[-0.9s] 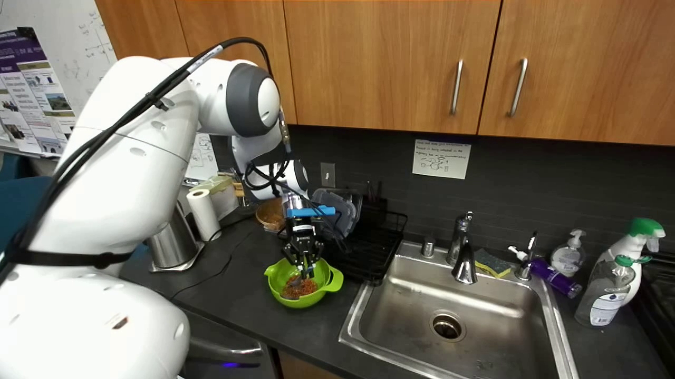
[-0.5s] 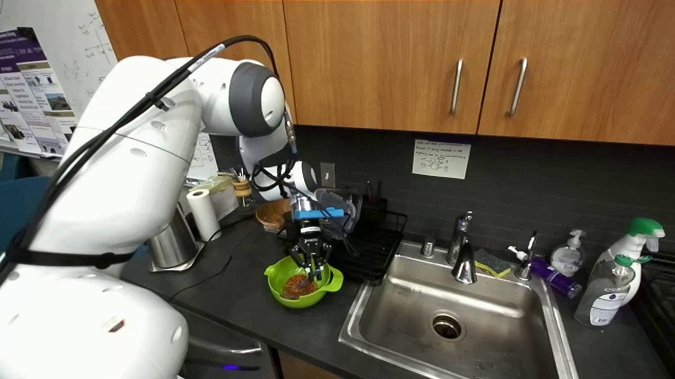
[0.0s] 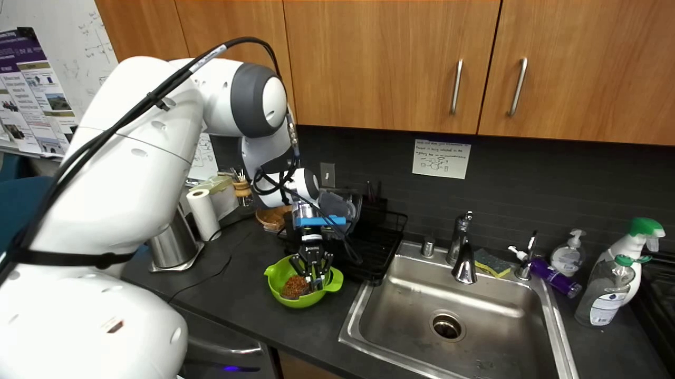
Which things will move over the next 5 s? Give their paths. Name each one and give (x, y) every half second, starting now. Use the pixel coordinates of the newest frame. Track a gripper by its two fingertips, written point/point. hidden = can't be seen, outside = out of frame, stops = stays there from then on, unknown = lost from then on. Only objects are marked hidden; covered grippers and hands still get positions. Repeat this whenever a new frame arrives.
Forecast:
gripper: (320, 289)/(314, 290) (315, 290)/(309, 291) (316, 279)/(310, 281) (327, 284)/(321, 286) (325, 283)/(320, 284) (321, 284)/(315, 286) (318, 283)/(312, 285) (324, 280)/(309, 286) (329, 271)/(303, 284) (325, 274)/(299, 288) (318, 273)/(290, 287)

